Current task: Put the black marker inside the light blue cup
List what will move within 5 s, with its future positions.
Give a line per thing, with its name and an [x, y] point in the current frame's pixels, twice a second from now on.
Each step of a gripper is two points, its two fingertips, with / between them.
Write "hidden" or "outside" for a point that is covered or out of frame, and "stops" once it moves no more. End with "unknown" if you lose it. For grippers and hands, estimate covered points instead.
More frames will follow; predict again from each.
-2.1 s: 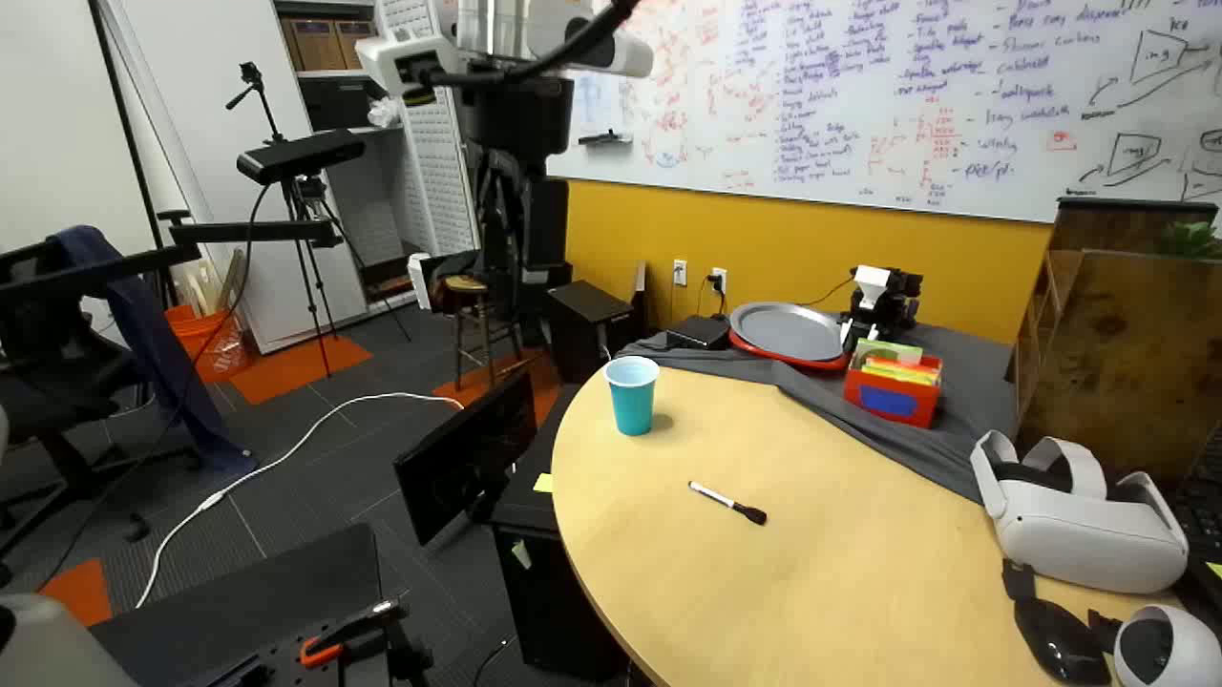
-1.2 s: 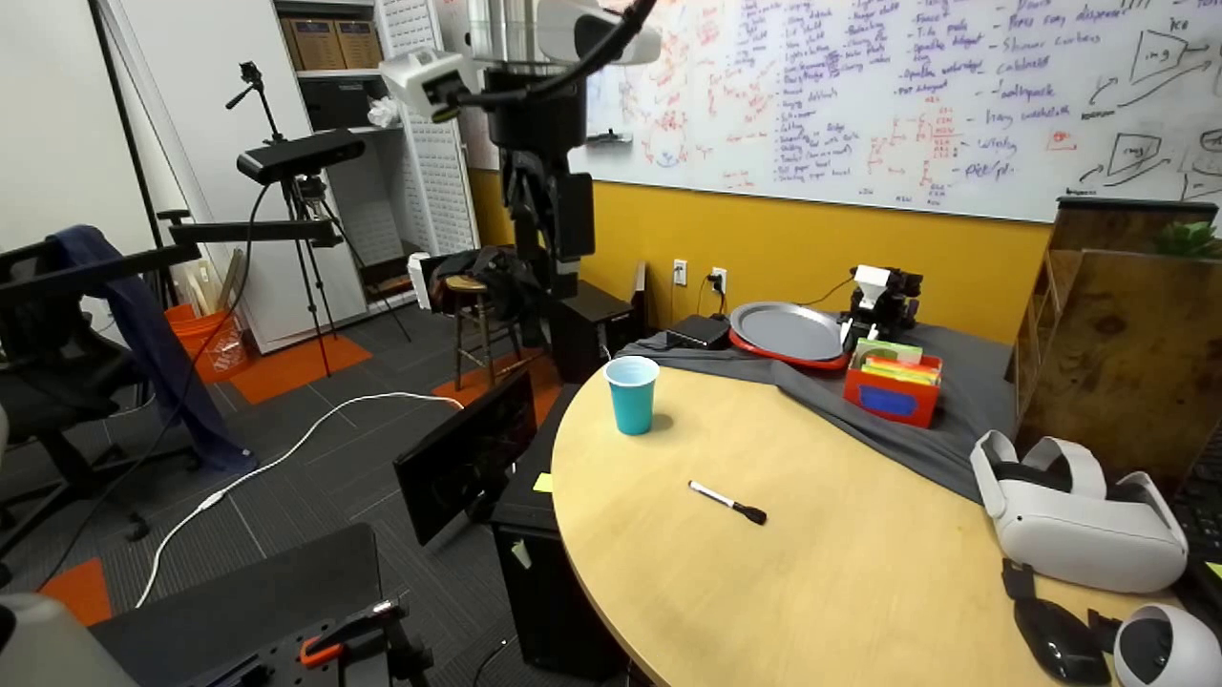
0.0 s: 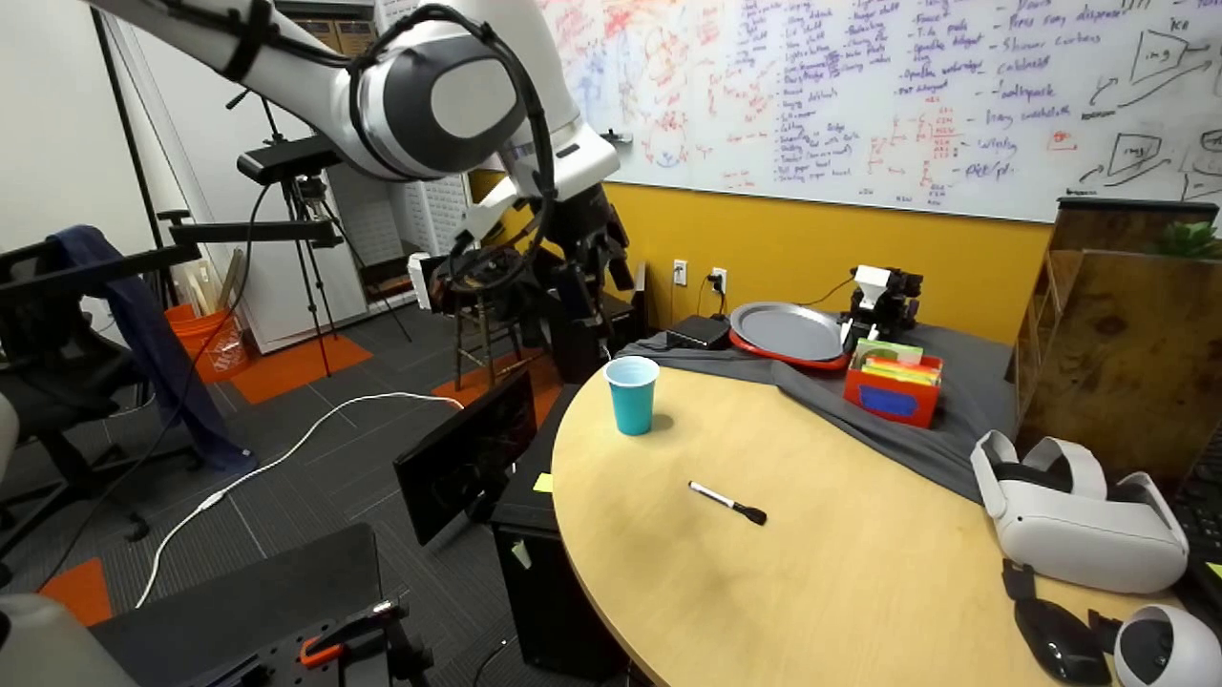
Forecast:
gripper: [610, 332]/[626, 287] [615, 379]/[644, 336] [642, 414]/[669, 367] [662, 437]/[689, 391] [672, 446]/[700, 402] [680, 467]/[707, 425] [684, 471]/[711, 428] [692, 480]/[720, 438] [702, 486]/[730, 445] [704, 497]/[732, 458] [709, 506]/[731, 475]

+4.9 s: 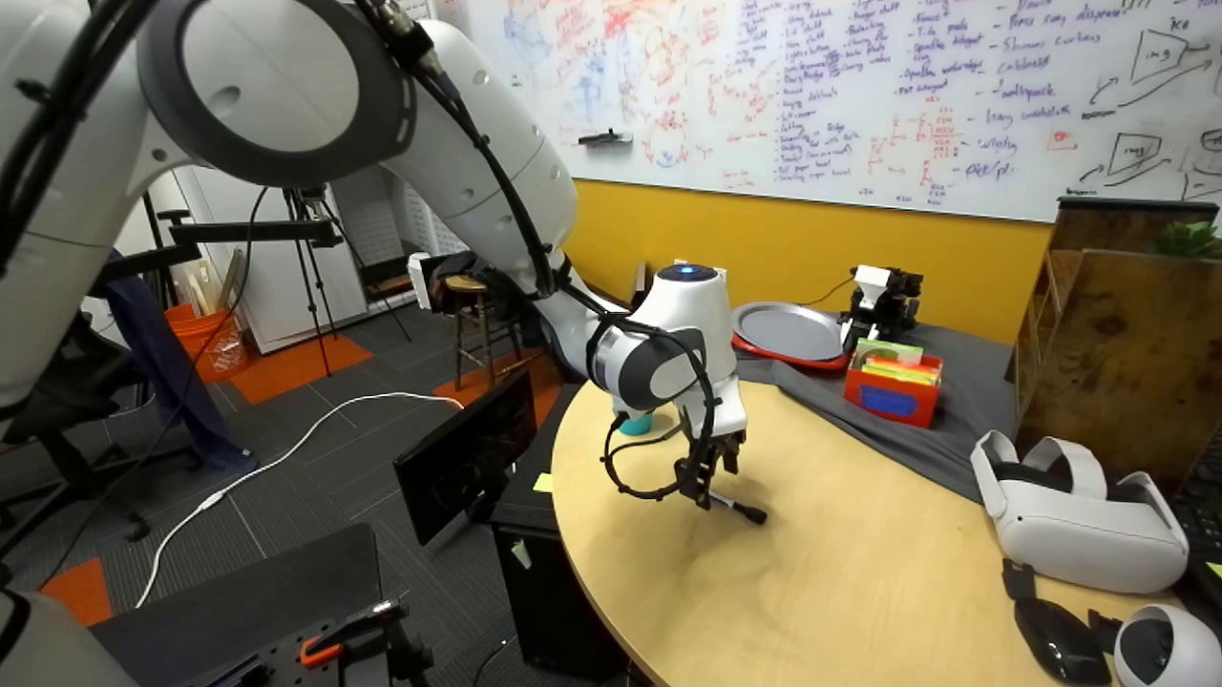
black and white marker: [727, 502] [727, 502] [727, 502] [731, 499] [737, 482] [742, 453] [746, 426] [748, 396] [744, 362] [727, 341] [694, 336]
gripper: [707, 505]/[732, 471] [710, 511]/[731, 482] [717, 505]/[727, 492] [722, 500]/[725, 495] [730, 485]/[733, 480] [736, 456]/[738, 451] [741, 431]/[743, 426] [742, 402]/[743, 397] [738, 370]/[738, 365] [721, 348]/[720, 345] [683, 336]/[683, 333]

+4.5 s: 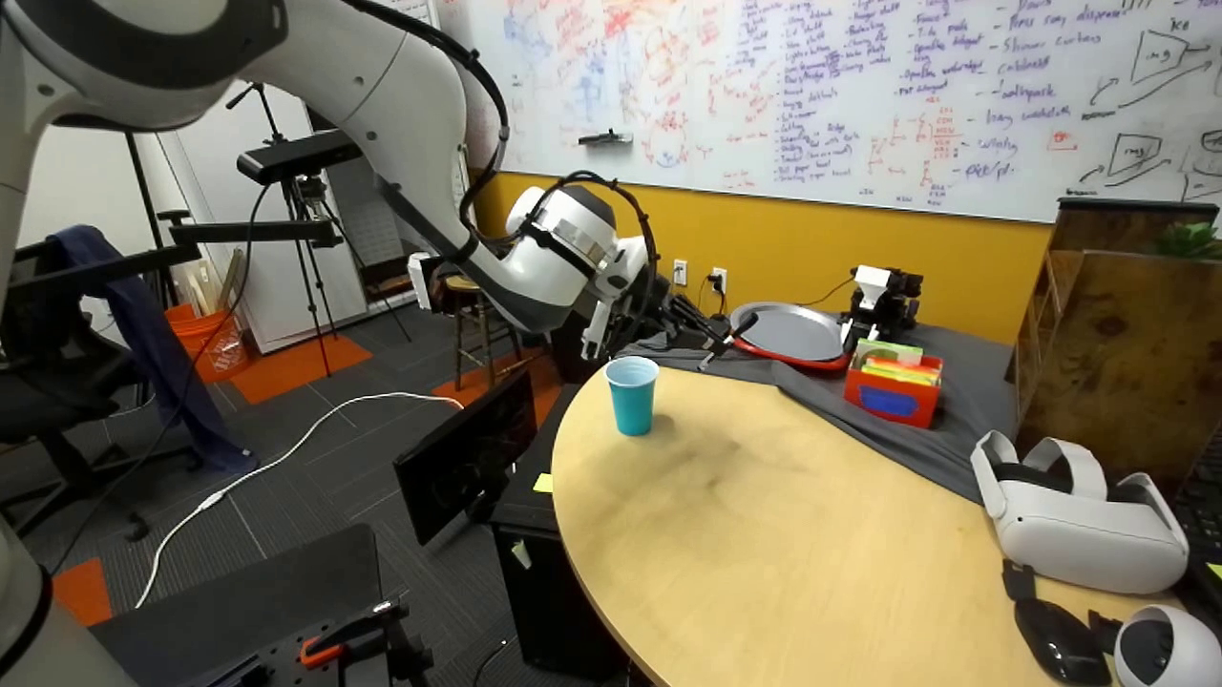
black and white marker: [729, 342] [696, 336] [663, 331] [646, 340] [631, 352] [621, 360] [633, 359] [645, 358] [645, 374] [632, 395] [628, 399]
gripper: [722, 349]/[721, 346] [685, 336]/[685, 333] [656, 339]/[656, 337] [637, 344]/[636, 341] [624, 346]/[624, 343] [631, 353]/[630, 351] [647, 356]/[646, 354] [650, 359]/[649, 357] [653, 360]/[651, 355] [648, 362]/[640, 346] [648, 363]/[639, 342]

